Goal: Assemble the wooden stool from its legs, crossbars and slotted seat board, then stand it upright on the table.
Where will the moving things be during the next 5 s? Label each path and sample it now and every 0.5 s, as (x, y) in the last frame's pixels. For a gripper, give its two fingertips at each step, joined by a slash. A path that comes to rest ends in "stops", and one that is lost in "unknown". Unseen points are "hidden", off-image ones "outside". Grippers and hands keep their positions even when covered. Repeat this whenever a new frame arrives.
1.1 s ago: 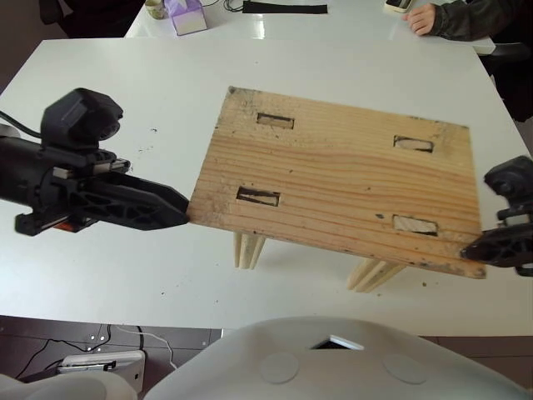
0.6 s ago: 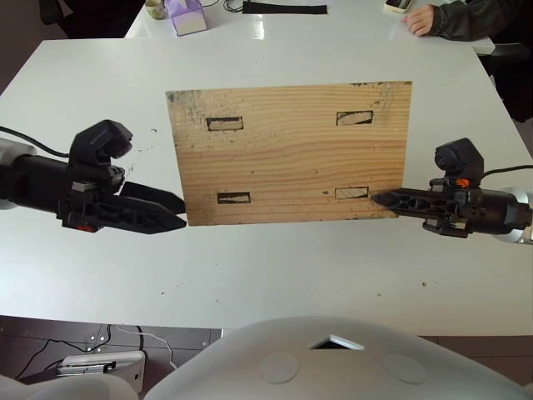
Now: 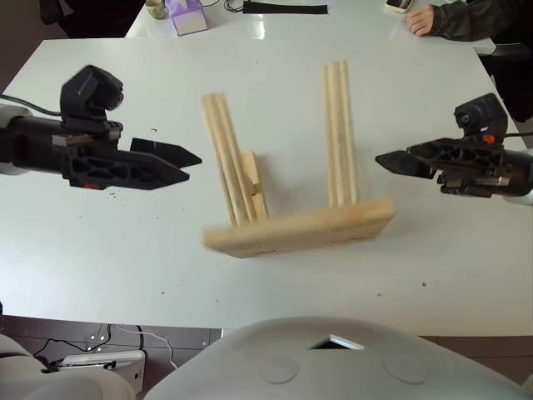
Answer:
wooden stool: (295, 180) (292, 186) (285, 190) (270, 190) (253, 185) (252, 183) (277, 162) (299, 123) (282, 53) (263, 74) (259, 84)
left gripper: (190, 177)/(202, 161) (204, 268)/(208, 228) (217, 309)/(215, 258) (228, 273)/(220, 231) (216, 262)/(211, 225) (211, 258)/(208, 229) (232, 233)/(227, 213) (256, 181)/(248, 173) (255, 70)/(249, 78) (236, 70)/(233, 84) (243, 102)/(238, 112)
right gripper: (406, 149)/(375, 158) (404, 168)/(408, 162) (388, 198)/(411, 180) (352, 246)/(368, 218) (346, 246)/(364, 219) (333, 250)/(344, 217) (349, 238)/(363, 209) (369, 224)/(388, 200) (374, 218)/(396, 195) stops

